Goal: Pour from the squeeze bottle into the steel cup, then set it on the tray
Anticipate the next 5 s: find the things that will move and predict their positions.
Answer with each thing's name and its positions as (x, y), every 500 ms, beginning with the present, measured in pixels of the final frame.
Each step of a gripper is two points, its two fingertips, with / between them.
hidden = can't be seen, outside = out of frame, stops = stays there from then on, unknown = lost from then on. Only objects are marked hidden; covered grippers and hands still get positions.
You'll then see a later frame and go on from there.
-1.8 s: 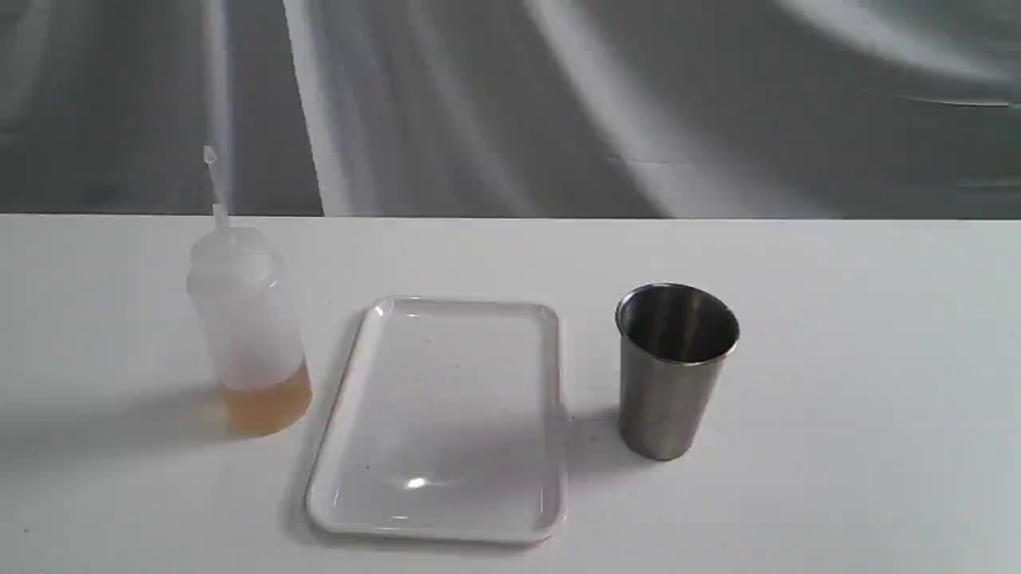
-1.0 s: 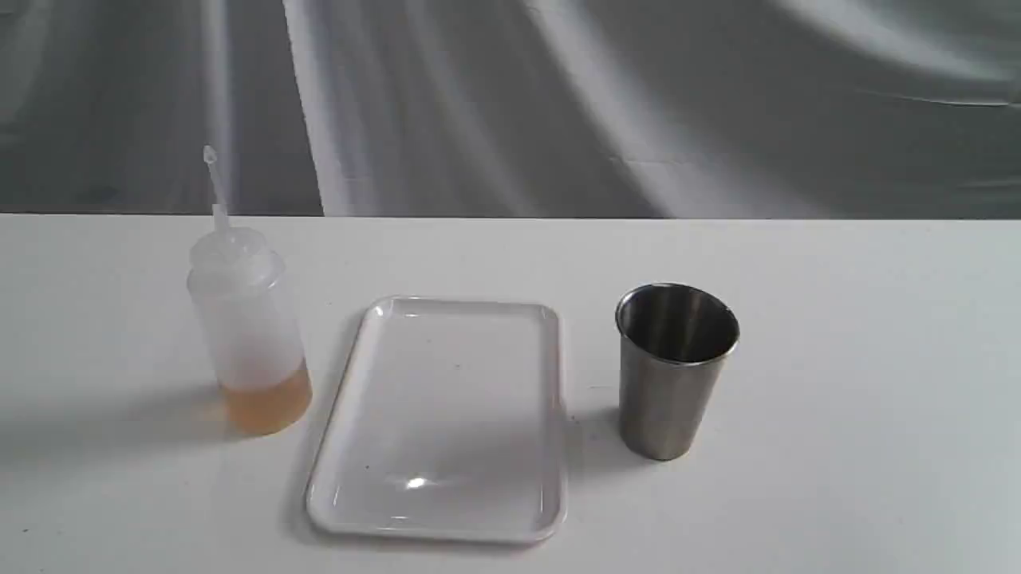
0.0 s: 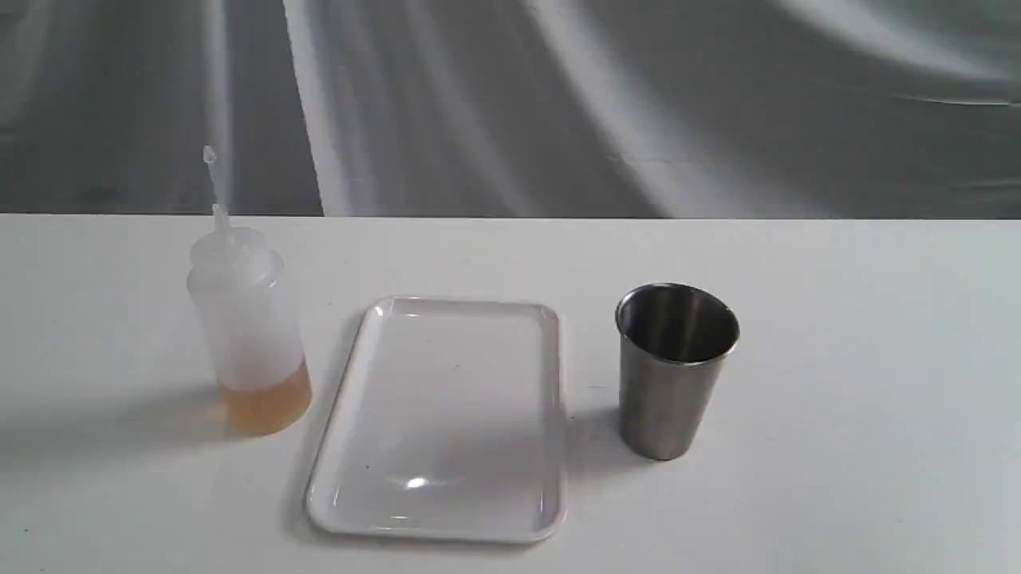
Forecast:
robot's right gripper: outside outside outside outside outside outside outside (459, 1)/(459, 1) (370, 165)/(370, 165) (373, 276)/(373, 276) (297, 325)/(396, 261)

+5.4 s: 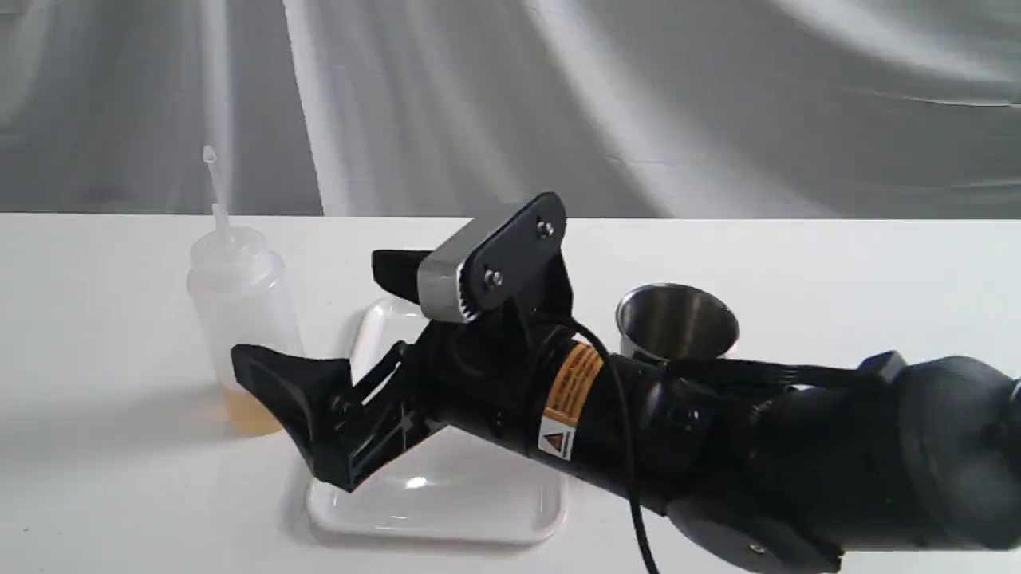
robot's right gripper: (248, 359)/(377, 268) (237, 429)/(353, 320) (216, 377)/(332, 295) (202, 370)/(313, 295) (199, 376)/(305, 306) (205, 353)/(307, 290) (190, 328)/(294, 269) (191, 341)/(294, 281) (190, 338)/(292, 279) (190, 341)/(291, 283) (208, 330)/(273, 291)

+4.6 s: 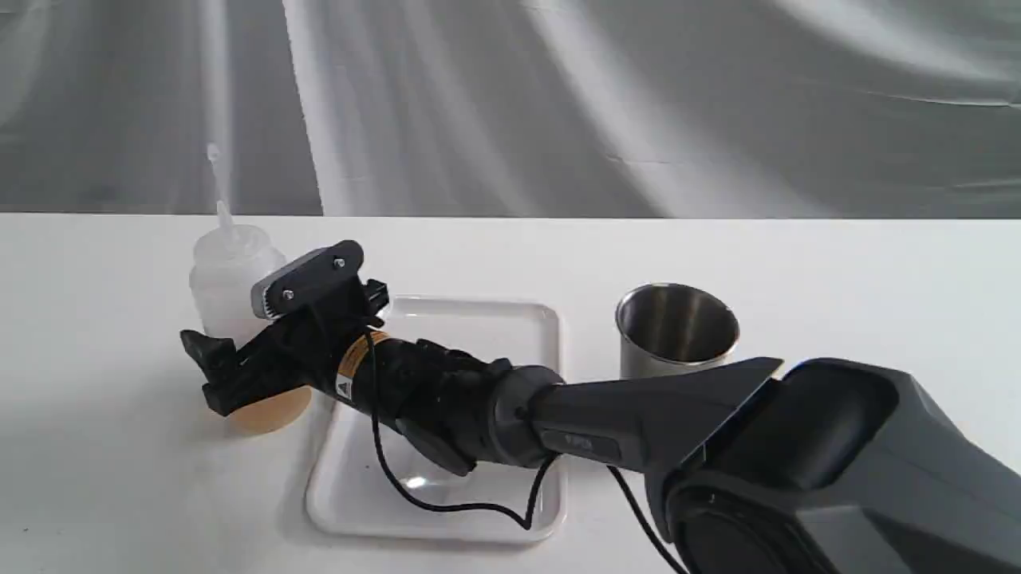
translucent squeeze bottle with amber liquid: (250, 324) (262, 317) (253, 192) (250, 70) (327, 0) (526, 0) (740, 0) (804, 35) (895, 69) (929, 110) (914, 161)
robot's right gripper: (194, 338)/(287, 284) (207, 331)/(273, 291) (196, 253)/(268, 218) (173, 33)/(264, 4) outside outside outside outside (821, 31)/outside (884, 49)/(1010, 6) (818, 173)/(916, 133)

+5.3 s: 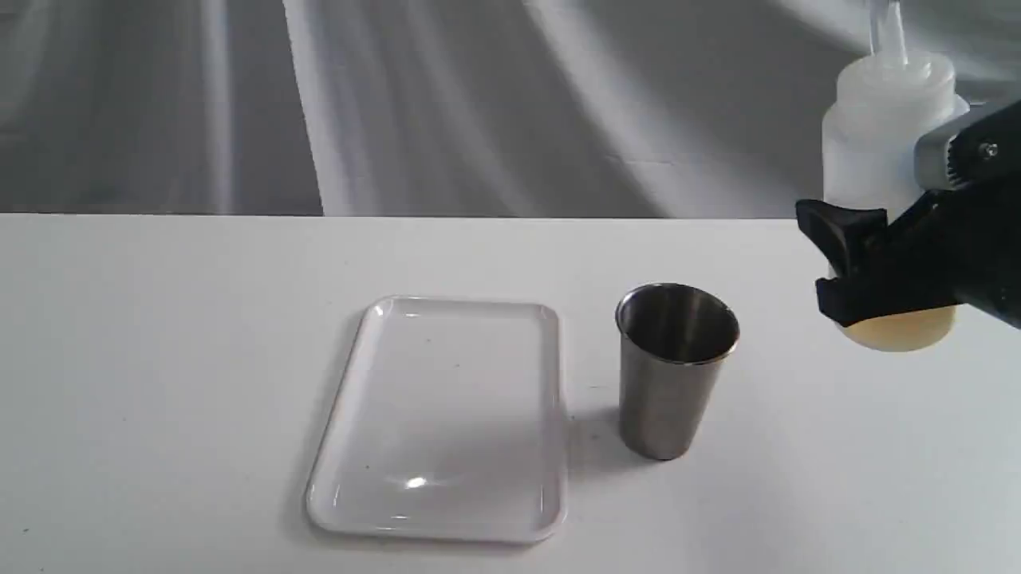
translucent squeeze bottle with amber liquid: (895, 198) (920, 213) (932, 216) (915, 242) (908, 262) (914, 262) (893, 254) (875, 243) (860, 233) (852, 224) (850, 215)
robot's right gripper: (808, 212)/(899, 169) (848, 227)/(940, 193) (850, 227)/(942, 195) (824, 259)/(907, 219) (860, 288)/(938, 237) (865, 282)/(922, 214) (849, 296)/(884, 218) (846, 265)/(862, 181) (851, 268)/(846, 184) (840, 273)/(821, 191) (843, 250)/(817, 171)

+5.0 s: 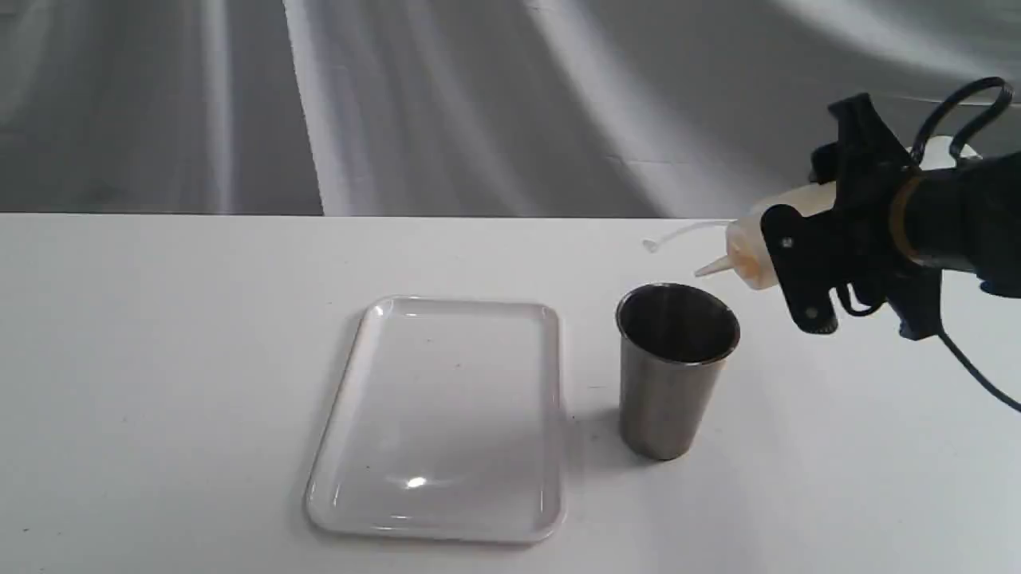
translucent squeeze bottle with amber liquid: (850, 215) (845, 183) (847, 183) (839, 186) (831, 188) (842, 207) (862, 236) (899, 246) (887, 157) (850, 38) (832, 0)
robot's right gripper: (843, 250)/(817, 171) (845, 212)/(812, 136) (848, 210)/(805, 138) (843, 210)/(799, 139) (833, 215)/(792, 143) (845, 247)/(819, 167) (849, 273)/(848, 189) (850, 311)/(879, 233) (868, 194)/(943, 141) (768, 30)/outside outside

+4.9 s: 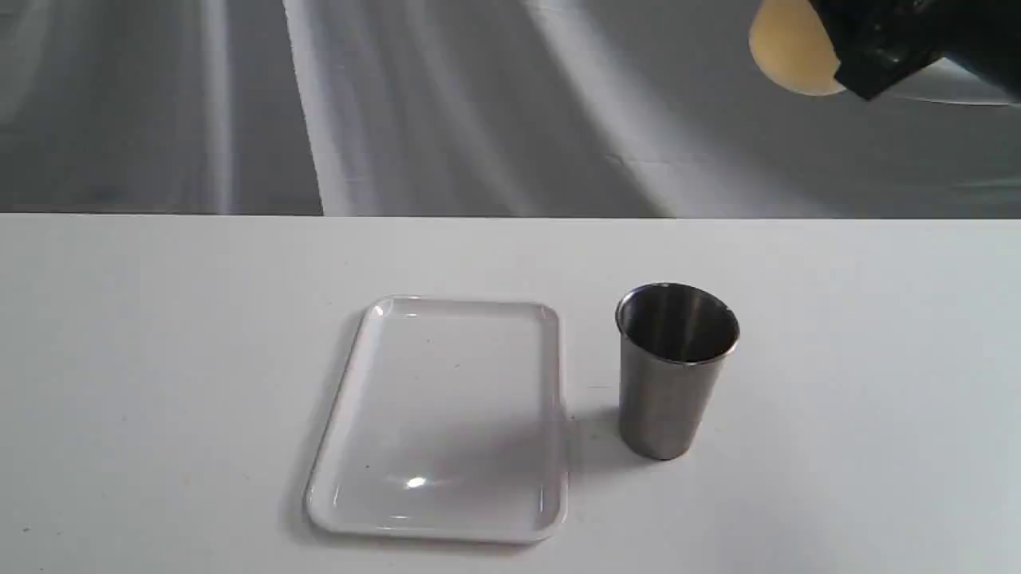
translucent squeeze bottle with amber liquid: (842, 0) (790, 0) (725, 13) (661, 25) (599, 51) (546, 129) (494, 208) (449, 259) (407, 303) (402, 308) (397, 312)
robot's right gripper: outside outside outside outside outside/(618, 12) (457, 95)/(542, 88) (416, 203)/(496, 174) (387, 259)/(461, 224) (345, 320)/(417, 271) (356, 325)/(427, 278) (341, 324)/(410, 279)

